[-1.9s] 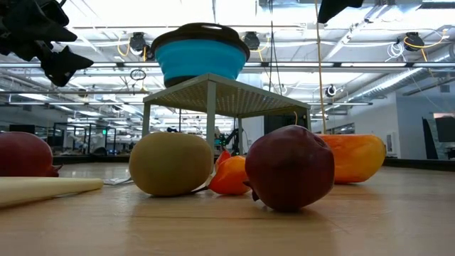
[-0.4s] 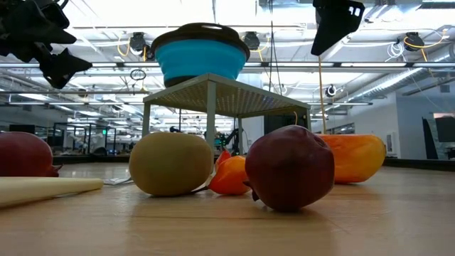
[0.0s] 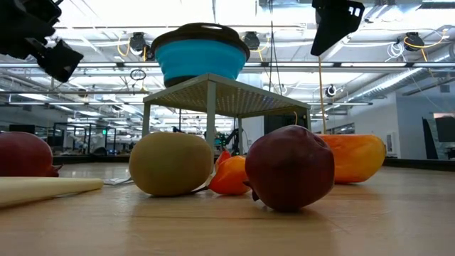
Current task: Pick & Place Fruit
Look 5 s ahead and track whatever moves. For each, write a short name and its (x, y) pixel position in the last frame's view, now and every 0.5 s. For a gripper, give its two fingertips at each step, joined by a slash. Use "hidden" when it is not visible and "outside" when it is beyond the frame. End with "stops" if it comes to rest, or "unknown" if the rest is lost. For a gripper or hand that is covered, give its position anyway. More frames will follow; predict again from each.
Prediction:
orange-red mango: (334, 159) (334, 159) (334, 159) (334, 159) (334, 159) (334, 159) (334, 159) (334, 158) (310, 82) hidden hidden
left gripper: (83, 57)/(55, 31) (93, 60)/(72, 39) (102, 74)/(80, 55) (102, 76)/(81, 57) (102, 78)/(81, 60) (101, 82)/(79, 65) stops
right gripper: (311, 53)/(317, 55) (313, 54)/(318, 56) (313, 70)/(318, 71) (321, 102)/(319, 89) (328, 132)/(319, 111) (329, 161)/(320, 150) (329, 169)/(320, 160) (328, 169)/(320, 162) (298, 82)/(300, 88) outside outside

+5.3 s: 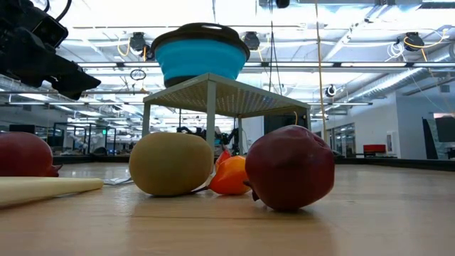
left gripper: (101, 82)/(78, 65) (102, 76)/(80, 57) (106, 40)/(84, 18) (103, 4)/(75, 0) (103, 5)/(75, 0) (104, 6)/(76, 0) (104, 8)/(77, 0) (105, 10)/(77, 0) (108, 19)/(83, 0) (113, 27)/(95, 1) (121, 26)/(113, 4)

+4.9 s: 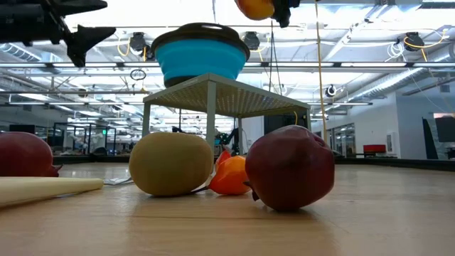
left gripper: (116, 29)/(107, 4) (143, 14)/(134, 2) (159, 5)/(149, 0) outside outside outside outside outside outside outside outside

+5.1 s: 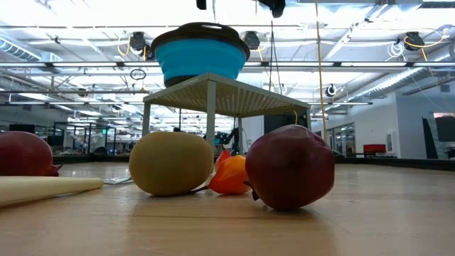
orange-red mango: hidden (252, 0) (251, 0) (234, 4) (201, 10) (195, 13) (193, 14) (192, 14) (189, 14) (190, 14) (196, 19)
left gripper: outside outside outside (229, 0)/(225, 0) (205, 5)/(201, 0) (201, 11)/(202, 2) (199, 13)/(203, 3) (198, 15)/(201, 5) (195, 18)/(199, 10) (194, 18)/(198, 11) outside
right gripper: outside (249, 0)/(242, 0) (247, 0)/(237, 0) (249, 0)/(238, 6) (259, 0)/(246, 0) outside outside outside outside outside outside

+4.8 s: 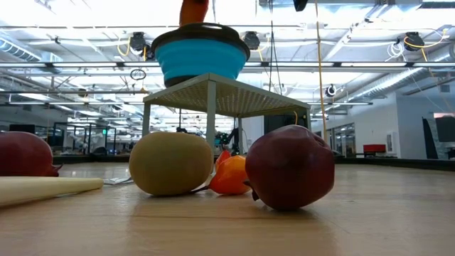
orange-red mango: (193, 14) (201, 27) hidden hidden hidden hidden hidden hidden hidden hidden hidden
left gripper: outside (204, 33)/(214, 25) (200, 43)/(207, 35) (197, 54)/(202, 45) (196, 61)/(200, 53) (196, 63)/(200, 55) (198, 59)/(202, 51) (206, 43)/(212, 32) (215, 26)/(223, 14) outside outside

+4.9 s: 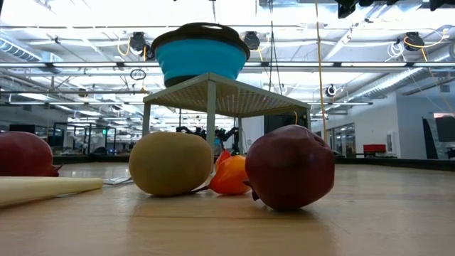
left gripper: outside outside outside outside outside (133, 2)/(122, 0) (114, 0)/(101, 0) (105, 0)/(91, 0) outside outside outside

